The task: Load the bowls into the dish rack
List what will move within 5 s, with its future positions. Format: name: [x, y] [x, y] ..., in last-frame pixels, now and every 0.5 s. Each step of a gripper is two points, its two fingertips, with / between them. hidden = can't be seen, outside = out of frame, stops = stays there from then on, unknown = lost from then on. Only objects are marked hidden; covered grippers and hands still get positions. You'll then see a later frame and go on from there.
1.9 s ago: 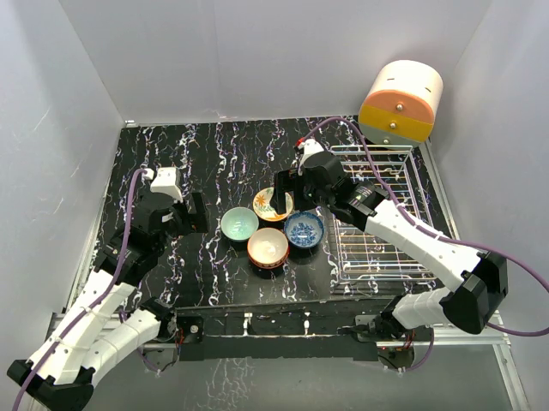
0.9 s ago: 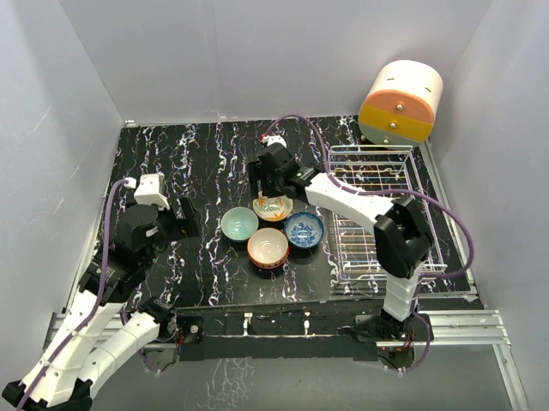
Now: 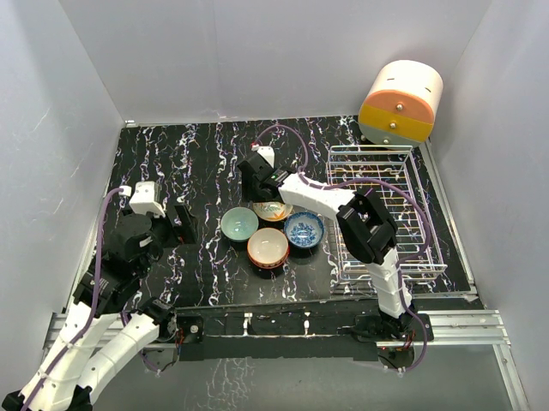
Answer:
orange flower bowl: [273, 205] [273, 205] [274, 198] [275, 195] [285, 195] [310, 153] [344, 167] [352, 178] [352, 188] [354, 192] [354, 200]
right gripper: [246, 201]/[263, 200] [249, 203]/[263, 202] [253, 203]/[262, 201] [260, 199]/[266, 197] [275, 189]/[281, 194] [312, 149]/[315, 153] [353, 160]/[354, 164] [362, 168]/[362, 172] [360, 175]/[361, 180] [363, 177]/[364, 182] [370, 190]/[371, 196]

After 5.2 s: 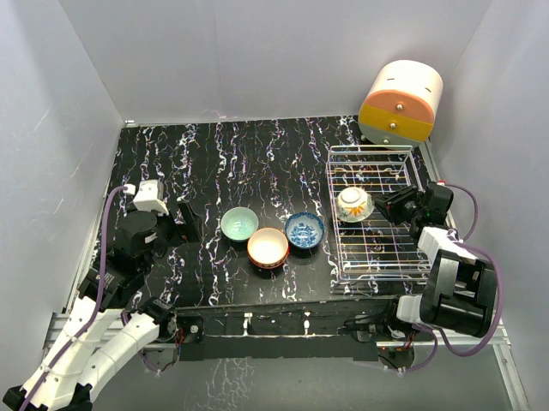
orange flower bowl: [354, 205] [363, 207] [363, 207] [363, 207] [363, 207] hidden hidden [377, 181] [388, 177] hidden [389, 177]
right gripper: [373, 198]/[375, 205] [381, 185]/[387, 196] [363, 179]/[374, 188] [349, 194]/[364, 200] [351, 213]/[367, 218] [351, 209]/[366, 214] [352, 201]/[367, 207] [362, 190]/[374, 198] [373, 179]/[384, 190] [359, 176]/[375, 184] [297, 210]/[315, 212]

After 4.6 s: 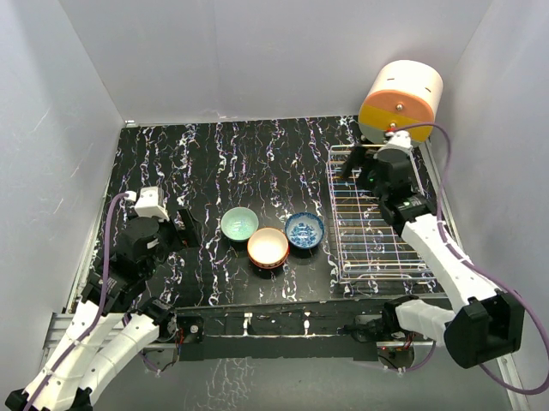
blue floral bowl: [304, 230] [304, 230] [304, 230] [302, 228] [302, 222] [296, 211] [319, 192] [347, 195] [354, 205] stops
right gripper: [341, 177]/[360, 186] [281, 221]/[300, 221] [275, 226]/[294, 226] [277, 228]/[290, 228] [283, 225]/[290, 224] [279, 210]/[285, 213] [311, 183]/[316, 188] [347, 180]/[349, 185] [356, 189]/[358, 193] stops

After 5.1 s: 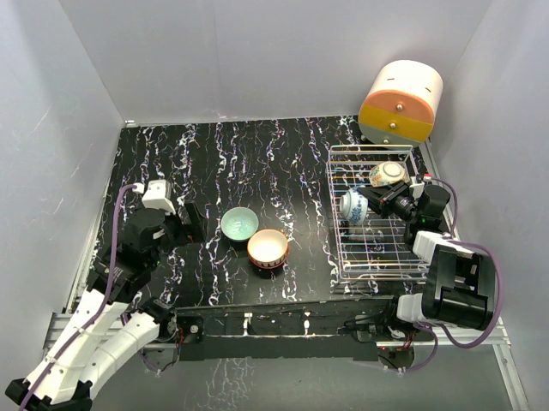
blue floral bowl: [354, 206] [356, 206] [358, 207] [362, 208] [359, 228] [358, 234] [358, 234] [358, 234] [359, 241] [359, 248] [361, 255]
left gripper: [194, 204]/[204, 240] [193, 204]/[204, 240] [192, 204]/[204, 240] [191, 204]/[204, 240] [191, 204]/[204, 241] [190, 205]/[204, 242] [190, 205]/[204, 242] [189, 208]/[203, 244] [188, 211]/[202, 246] stops
right gripper: [359, 188]/[360, 193] [362, 187]/[364, 192] [365, 186]/[369, 193] [372, 189]/[377, 198] [377, 213]/[381, 223] [384, 201]/[391, 213] [358, 198]/[373, 206] [353, 208]/[368, 215] [353, 222]/[369, 226] [355, 228]/[370, 232] [353, 233]/[368, 239]

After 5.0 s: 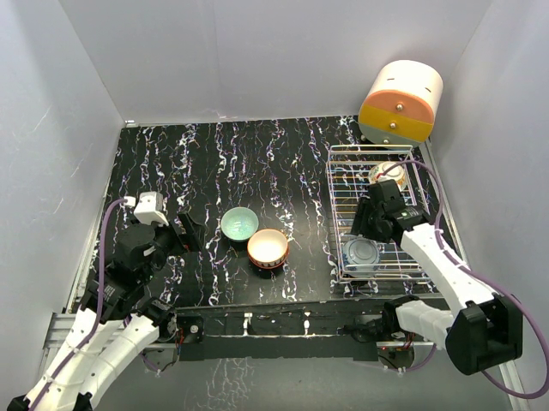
white bowl with dark stripes: [268, 247] [268, 247] [268, 247] [268, 247] hidden [268, 247] [268, 246] [267, 230] [327, 177] [340, 189] [345, 190]
left gripper: [187, 214]/[202, 249] [187, 213]/[202, 247] [184, 204]/[198, 239] [168, 205]/[188, 239] [161, 206]/[183, 240] [158, 207]/[181, 242] [158, 209]/[180, 243] [158, 209]/[180, 243] [161, 206]/[183, 241] stops
right gripper: [353, 234]/[368, 239] [345, 214]/[362, 219] [288, 227]/[306, 226] [259, 269]/[275, 263] [256, 275]/[272, 267] [256, 272]/[269, 266] [258, 266]/[266, 262] [253, 242]/[259, 244] [317, 174]/[322, 178] [343, 178]/[345, 182] [350, 178]/[352, 182]

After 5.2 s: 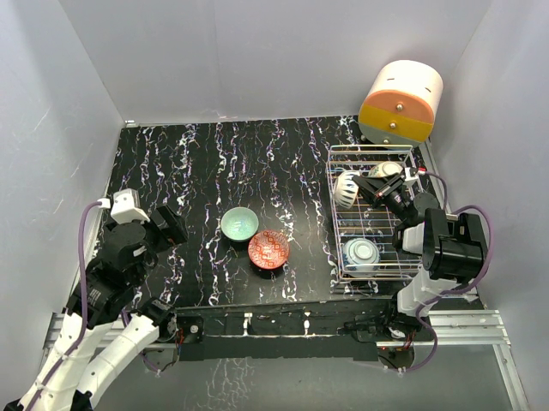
white bowl with dark stripes: [347, 189] [350, 196] [354, 198] [354, 200] [354, 201] [357, 202] [355, 208] stops
right gripper: [353, 177]/[355, 182] [355, 182]/[357, 186] [359, 183]/[361, 187] [364, 185]/[365, 191] [368, 182]/[372, 192] [370, 179]/[377, 193] [372, 190]/[380, 203] [358, 186]/[371, 196] [341, 184]/[359, 190] [342, 200]/[359, 202] [341, 203]/[358, 205]

